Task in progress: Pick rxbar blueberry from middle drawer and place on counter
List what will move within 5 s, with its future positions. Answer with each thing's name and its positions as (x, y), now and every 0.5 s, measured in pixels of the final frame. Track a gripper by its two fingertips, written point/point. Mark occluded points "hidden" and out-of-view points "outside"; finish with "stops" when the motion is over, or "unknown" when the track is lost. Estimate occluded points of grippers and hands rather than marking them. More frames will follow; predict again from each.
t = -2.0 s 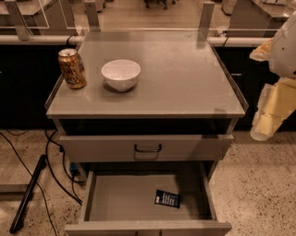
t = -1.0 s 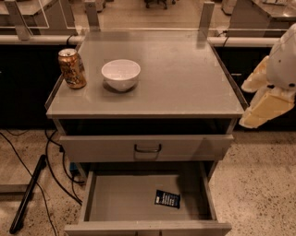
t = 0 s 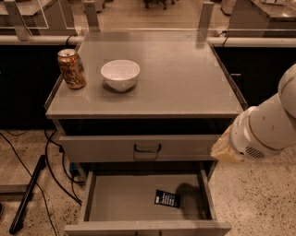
robot gripper: (212, 156)/(215, 147) (210, 160)/(212, 152) (202, 171)/(203, 164) (195, 178)/(197, 171) (188, 185)/(190, 178) (183, 190)/(184, 184) (178, 193)/(180, 187) (175, 196)/(177, 190) (172, 201)/(174, 195) stops

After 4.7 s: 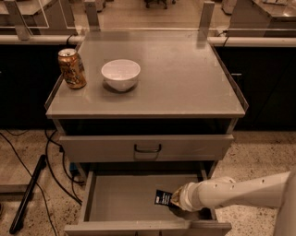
robot gripper: (171, 202)/(173, 196) (169, 201)/(172, 195) (168, 201)/(170, 195) (167, 202)/(169, 195) (164, 212)/(172, 185) (165, 218)/(176, 179) (165, 216)/(176, 181) (165, 213)/(174, 184) (166, 212)/(175, 185) (167, 211)/(175, 188) (168, 209)/(174, 191)

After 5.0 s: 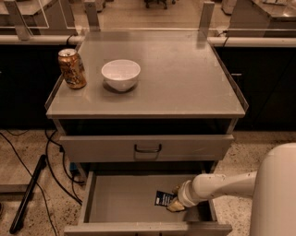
blue rxbar blueberry bar: (167, 200) (169, 198) (170, 198) (168, 201) (164, 203) (162, 203) (160, 199) (164, 184) (167, 169) (169, 157) (174, 127)
robot gripper: (168, 209)/(174, 191) (169, 205)/(175, 190) (170, 205)/(176, 190) (169, 208)/(174, 192) (166, 211)/(169, 194) (165, 211)/(166, 193) (163, 208)/(165, 187) (167, 194)/(168, 173) (170, 179)/(172, 157) (172, 168)/(174, 146) (177, 139)/(179, 115)

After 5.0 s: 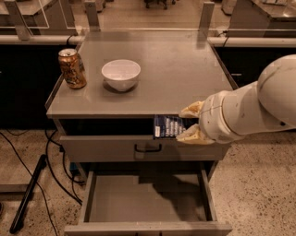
blue rxbar blueberry bar: (174, 127) (171, 125) (167, 114) (165, 101) (166, 88) (169, 85) (171, 85) (172, 89) (172, 94) (172, 95) (171, 97)
robot gripper: (177, 139)/(179, 115) (174, 136)/(177, 111) (169, 125)/(173, 100) (166, 110)/(169, 86) (166, 96)/(170, 75) (170, 93)/(175, 73) (172, 92)/(178, 75) (174, 95)/(180, 79) (173, 100)/(179, 84) (173, 101)/(179, 85) (172, 103)/(178, 87)

